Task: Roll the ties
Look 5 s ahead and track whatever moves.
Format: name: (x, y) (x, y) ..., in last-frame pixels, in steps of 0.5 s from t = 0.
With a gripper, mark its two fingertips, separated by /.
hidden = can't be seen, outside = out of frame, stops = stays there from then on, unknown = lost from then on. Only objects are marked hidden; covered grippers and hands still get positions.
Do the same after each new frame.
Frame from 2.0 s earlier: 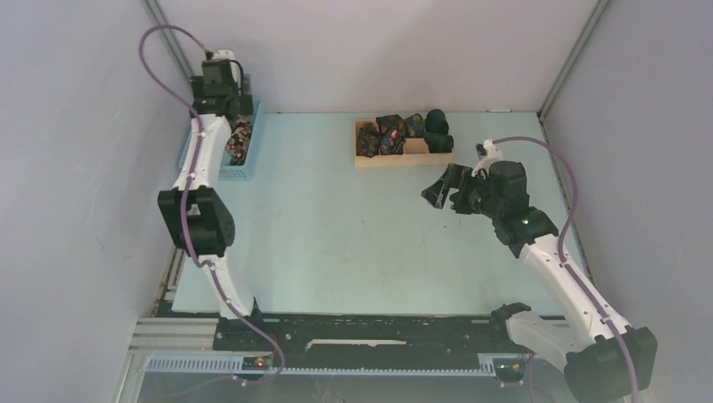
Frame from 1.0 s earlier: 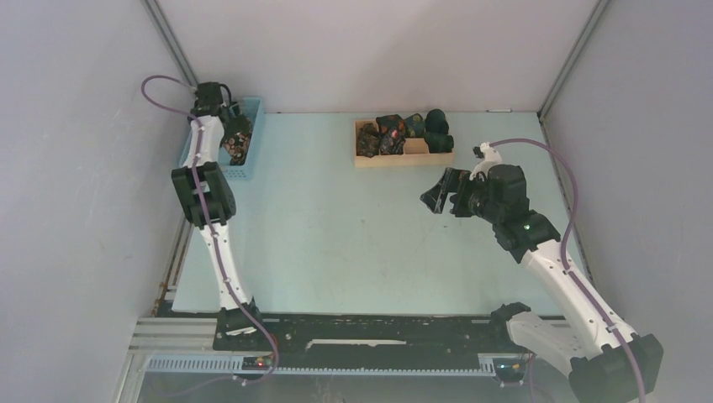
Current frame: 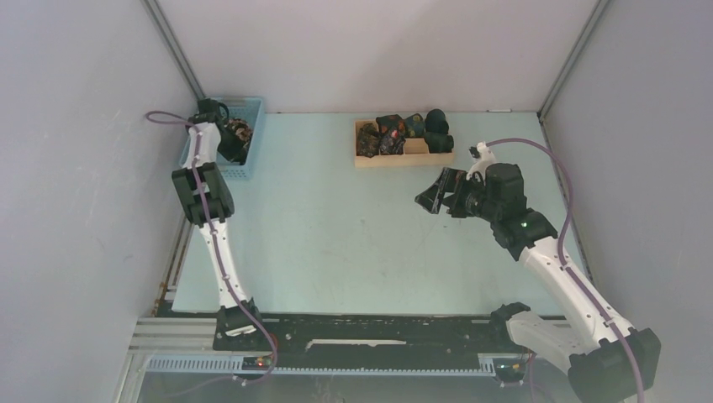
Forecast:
dark floral tie: (234, 139) (233, 138) (230, 133) (245, 112) (313, 192) (325, 217) (324, 218) (324, 218) (320, 221) (315, 224) (309, 227)
robot's left gripper: (248, 159)/(248, 159) (244, 139)/(244, 139) (223, 86)/(223, 86) (253, 50)/(253, 50) (357, 177)/(357, 177) (368, 239)/(393, 248) (272, 207)/(303, 197) (240, 223)/(272, 210) (238, 236)/(267, 223) stops
robot's right gripper: (417, 198)/(442, 200) (417, 198)/(441, 200) (417, 197)/(441, 199) (420, 189)/(443, 190) (423, 190)/(448, 192) (421, 199)/(446, 201) (372, 212)/(395, 208) (313, 178)/(330, 172) (284, 177)/(301, 175) (277, 184)/(293, 187) (274, 206)/(276, 207)

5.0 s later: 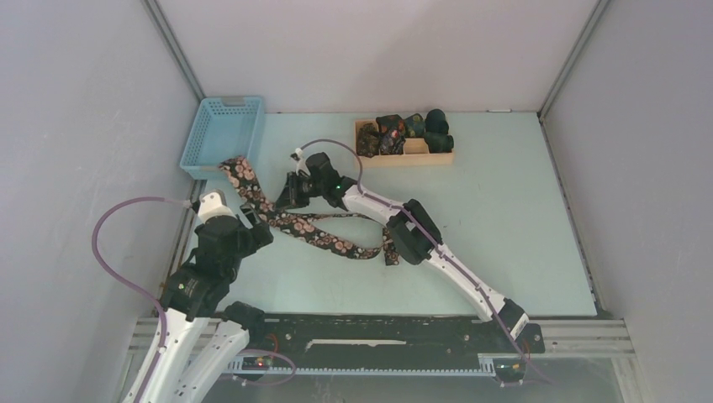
dark floral tie: (309, 227) (315, 225) (364, 208) (424, 215) (457, 230) (467, 237) (467, 240) (464, 241) (419, 225) (401, 218) (387, 220)
robot's left gripper: (238, 235)/(265, 222) (238, 235)/(264, 222) (238, 236)/(265, 224) (247, 235)/(273, 224) (312, 246)/(340, 249) (359, 251)/(384, 266) (389, 256)/(394, 259) (380, 252)/(380, 252) (312, 237)/(312, 237) (278, 236)/(278, 236) (269, 233)/(269, 232)
robot's right gripper: (274, 208)/(275, 208) (287, 209)/(287, 209) (359, 174)/(359, 174) (446, 181)/(446, 181) (480, 200)/(480, 200) (488, 202)/(488, 202) (496, 207)/(496, 207) (493, 209)/(493, 209) (462, 204)/(462, 204) (442, 209)/(443, 208) (425, 205)/(448, 199)

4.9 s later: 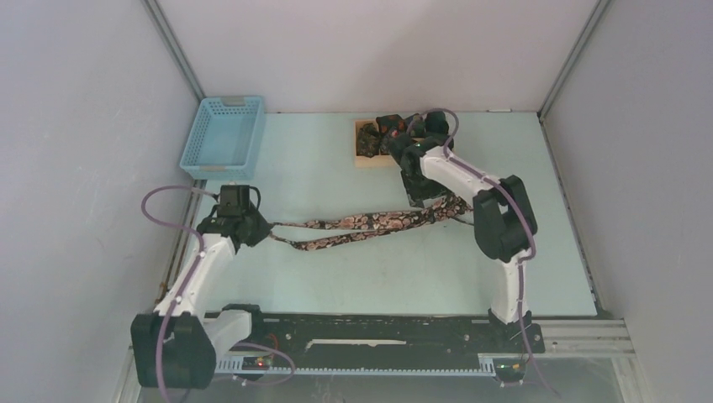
robot's left gripper: (269, 232)/(269, 232) (261, 238)/(274, 225) (266, 206)/(284, 197) (321, 214)/(335, 212) (325, 222)/(337, 221) (327, 228)/(337, 228) (329, 233)/(340, 232) (346, 219)/(356, 220) (342, 229)/(352, 229) (335, 229)/(348, 230) (337, 226)/(349, 227)
robot's right gripper: (426, 206)/(448, 199) (430, 227)/(451, 225) (405, 230)/(425, 227) (404, 245)/(422, 241) (399, 245)/(417, 241) (396, 245)/(415, 242) (412, 230)/(432, 229) (424, 236)/(444, 235) (427, 234)/(447, 234) (430, 229)/(449, 231) (438, 225)/(456, 229)

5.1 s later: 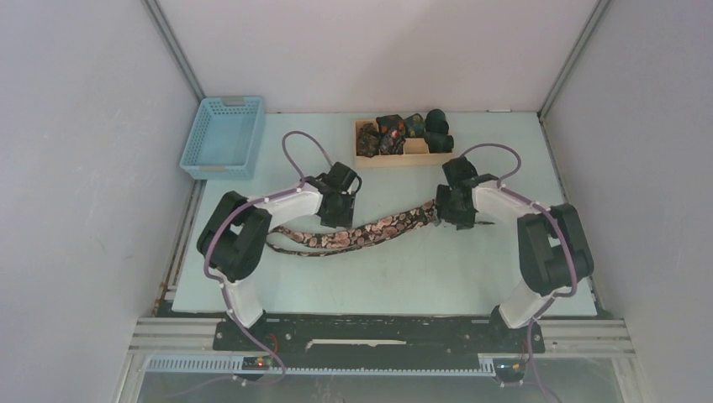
robot's left gripper: (337, 226)/(348, 227) (338, 227)/(348, 228) (321, 235)/(337, 236) (295, 235)/(310, 233) (294, 240)/(306, 237) (269, 245)/(287, 236) (259, 244)/(278, 236) (254, 236)/(275, 229) (256, 234)/(276, 227) (257, 235)/(278, 228) (268, 233)/(289, 228)
robot's right gripper: (437, 224)/(456, 227) (438, 196)/(455, 201) (434, 198)/(452, 202) (408, 237)/(426, 235) (380, 255)/(397, 252) (369, 249)/(386, 245) (332, 284)/(345, 275) (299, 284)/(311, 275) (295, 244)/(307, 238) (303, 255)/(315, 249) (364, 252)/(379, 248)

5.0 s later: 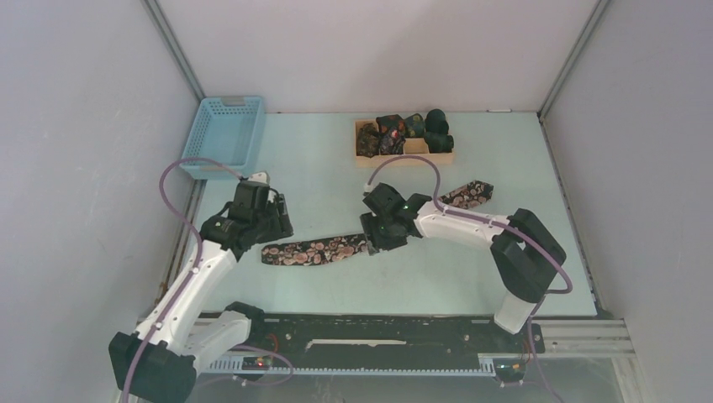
dark floral tie: (380, 233) (380, 233) (380, 233) (380, 232) (383, 230) (394, 225) (410, 219) (426, 214) stops
robot's left gripper: (270, 232)/(290, 228) (269, 231)/(289, 228) (271, 230)/(291, 228) (271, 230)/(291, 227) (271, 229)/(291, 227) (271, 230)/(291, 228) (273, 231)/(293, 229) (275, 239)/(304, 231) (300, 249)/(315, 231) (322, 248)/(330, 228) (322, 251)/(330, 231)
robot's right gripper: (370, 252)/(386, 248) (403, 221)/(425, 224) (405, 208)/(432, 217) (405, 207)/(424, 213) (423, 215)/(423, 215) (442, 208)/(442, 208) (470, 192)/(470, 192) (467, 182)/(482, 179) (429, 207)/(447, 207) (414, 213)/(432, 213) (412, 212)/(429, 213)

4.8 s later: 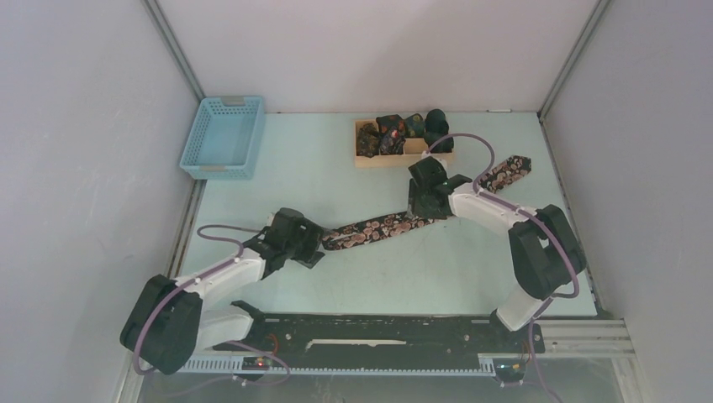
robot's left gripper: (324, 252)/(332, 232) (323, 251)/(329, 230) (329, 241)/(331, 234) (329, 245)/(329, 245) (320, 254)/(320, 254) (319, 254)/(319, 254) (321, 251)/(321, 251) (322, 249)/(322, 249) (323, 248)/(323, 248) (321, 248)/(321, 248) (314, 259)/(316, 256)
robot's right gripper: (414, 214)/(431, 215) (412, 214)/(428, 215) (412, 216)/(426, 217) (403, 214)/(417, 214) (371, 226)/(390, 220) (360, 239)/(377, 229) (360, 235)/(374, 227) (367, 230)/(368, 229) (373, 230)/(373, 230) (377, 244)/(377, 244) (375, 244)/(383, 239)

